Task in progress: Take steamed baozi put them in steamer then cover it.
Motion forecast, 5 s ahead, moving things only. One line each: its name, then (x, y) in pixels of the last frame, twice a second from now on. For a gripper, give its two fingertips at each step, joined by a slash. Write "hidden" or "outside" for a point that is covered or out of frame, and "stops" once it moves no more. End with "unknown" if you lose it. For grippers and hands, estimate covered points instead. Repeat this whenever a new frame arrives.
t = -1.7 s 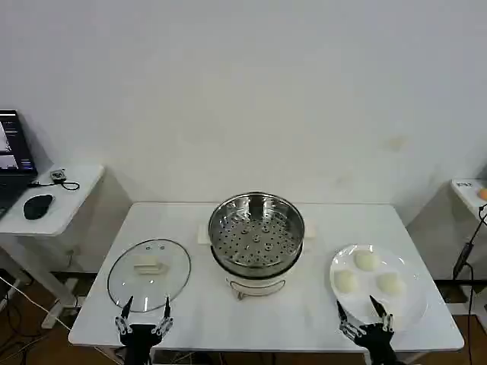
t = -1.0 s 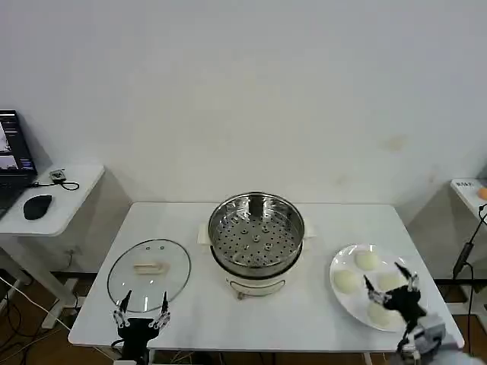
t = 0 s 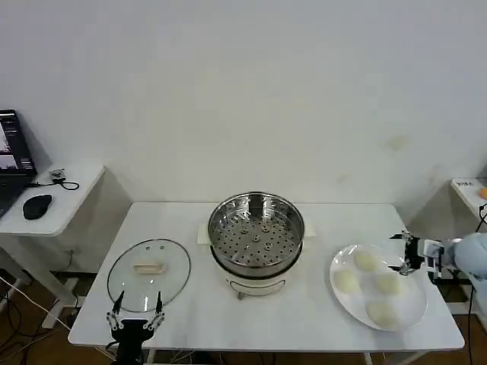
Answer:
white baozi: (367, 260) (367, 260) (367, 260) (368, 258) (376, 237) (335, 192) (277, 190) (255, 204) (253, 211) stops
left gripper: (124, 290)/(160, 291) (119, 290)/(155, 291) (115, 290)/(152, 290) (115, 289)/(151, 290) (116, 287)/(152, 288) (106, 289)/(144, 290) (96, 293)/(135, 293) (87, 297)/(127, 296) (85, 299)/(125, 297) (85, 298)/(125, 296) (90, 292)/(130, 291)
right gripper: (388, 266)/(390, 238) (377, 269)/(376, 242) (370, 270)/(367, 245) (371, 269)/(369, 247) (378, 249)/(375, 226) (338, 204)/(333, 182) (281, 200)/(270, 179) (264, 211)/(247, 194) (263, 217)/(244, 200) (267, 216)/(246, 197) (278, 199)/(255, 176)

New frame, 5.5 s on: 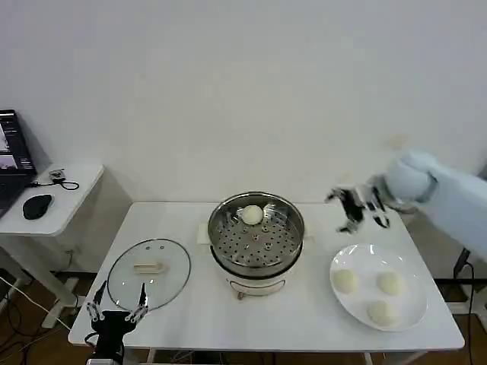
white baozi: (345, 281) (345, 281) (345, 281) (345, 280) (346, 274) (354, 259) (322, 214) (265, 202) (232, 223) (228, 232) (229, 234)
left gripper: (106, 281)/(144, 283) (101, 280)/(140, 282) (98, 280)/(137, 282) (97, 282)/(135, 284) (97, 281)/(135, 283) (100, 279)/(139, 281) (98, 276)/(137, 278) (90, 274)/(131, 275) stops
right gripper: (337, 231)/(325, 201) (355, 268)/(344, 238) (363, 291)/(353, 262) (354, 292)/(345, 266) (351, 286)/(344, 263) (357, 271)/(351, 248) (323, 225)/(318, 202) (268, 214)/(263, 190) (234, 235)/(231, 211) (234, 243)/(228, 219) (261, 231)/(252, 205)

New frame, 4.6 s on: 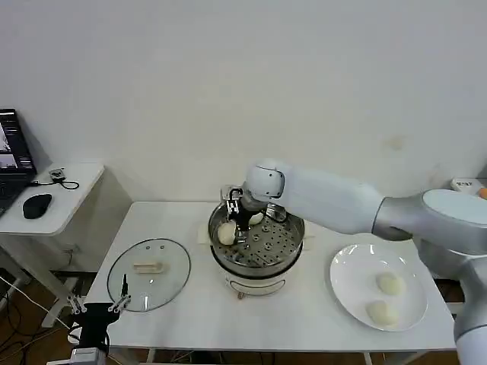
white baozi: (382, 313) (382, 313) (382, 313) (382, 313) (382, 313) (383, 313) (383, 307) (381, 295) (372, 273) (337, 219) (301, 209)
left gripper: (84, 272)/(126, 273) (89, 272)/(129, 273) (94, 273)/(134, 275) (101, 277)/(140, 279) (104, 281)/(142, 283) (105, 281)/(143, 283) (105, 281)/(143, 282) (104, 280)/(142, 281) (102, 279)/(140, 280) (94, 277)/(134, 278) (87, 278)/(128, 278)
right gripper: (234, 244)/(228, 220) (268, 228)/(258, 202) (316, 237)/(304, 208) (374, 282)/(360, 250) (397, 311)/(381, 279) (393, 320)/(378, 289) (390, 320)/(376, 291) (386, 307)/(374, 281) (375, 286)/(366, 263) (339, 231)/(331, 208) (306, 218)/(295, 198)

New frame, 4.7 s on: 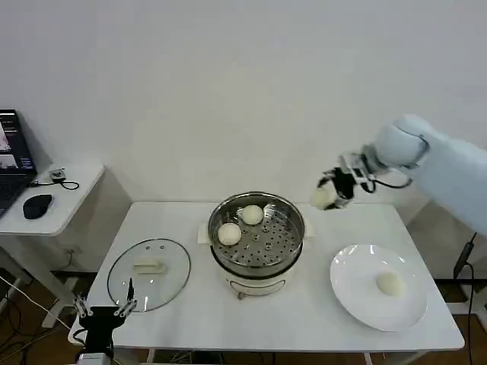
white baozi: (323, 197) (286, 217) (250, 237) (252, 249) (255, 254) stops
left gripper: (91, 277)/(131, 278) (85, 279)/(126, 279) (79, 281)/(121, 280) (79, 282)/(121, 281) (80, 282)/(121, 281) (82, 278)/(123, 278) (86, 273)/(127, 274) (89, 267)/(130, 269) stops
right gripper: (324, 209)/(317, 186) (293, 225)/(280, 206) (263, 240)/(242, 227) (266, 250)/(243, 238) (271, 250)/(244, 236) (294, 246)/(267, 227) (344, 253)/(325, 227) (394, 259)/(383, 228) (406, 284)/(394, 254) (405, 295)/(395, 267) (399, 295)/(391, 271)

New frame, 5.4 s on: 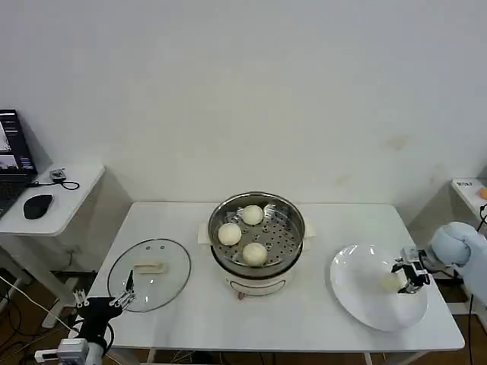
white baozi: (393, 281) (389, 257) (337, 206) (287, 199) (274, 218) (274, 229) (275, 232) stops
left gripper: (92, 268)/(132, 270) (91, 266)/(131, 266) (90, 263)/(129, 263) (87, 262)/(126, 262) (88, 264)/(127, 263) (87, 264)/(127, 263) (88, 265)/(127, 264) (89, 266)/(129, 266) (90, 265)/(128, 269) (93, 262)/(127, 271) (111, 256)/(135, 269)
right gripper: (398, 292)/(391, 271) (392, 268)/(387, 247) (341, 216)/(336, 195) (291, 209)/(287, 188) (279, 228)/(275, 206) (281, 239)/(276, 216) (279, 232)/(276, 205) (273, 215)/(275, 184) (297, 209)/(313, 186) (337, 216)/(371, 207) (362, 240)/(401, 236)

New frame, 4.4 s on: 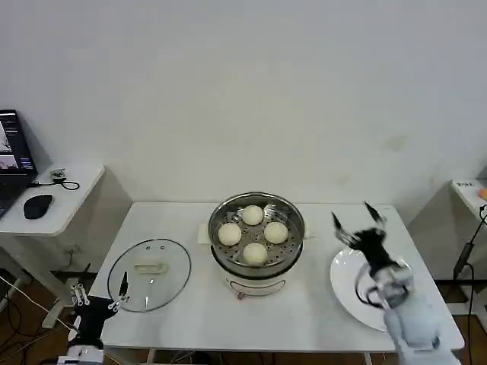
glass lid with cream handle: (149, 275) (149, 275) (149, 275) (149, 275) (147, 274) (146, 272) (154, 259) (165, 242) (177, 225) (220, 221) (247, 223)
left gripper: (90, 263)/(126, 271) (108, 257)/(133, 269) (126, 251)/(141, 267) (140, 246)/(147, 265) (142, 246)/(145, 262) (144, 246)/(143, 259) (153, 232)/(151, 245) (163, 214)/(161, 229) (173, 196)/(172, 212) (218, 191)/(217, 206) (245, 193)/(244, 207)
right gripper: (332, 211)/(364, 202) (357, 235)/(395, 231) (382, 259)/(426, 260) (402, 279)/(450, 283) (400, 281)/(447, 285) (397, 283)/(444, 287) (388, 285)/(431, 287) (377, 287)/(416, 286) (366, 289)/(402, 285) (358, 292)/(392, 288) (353, 295)/(387, 290)

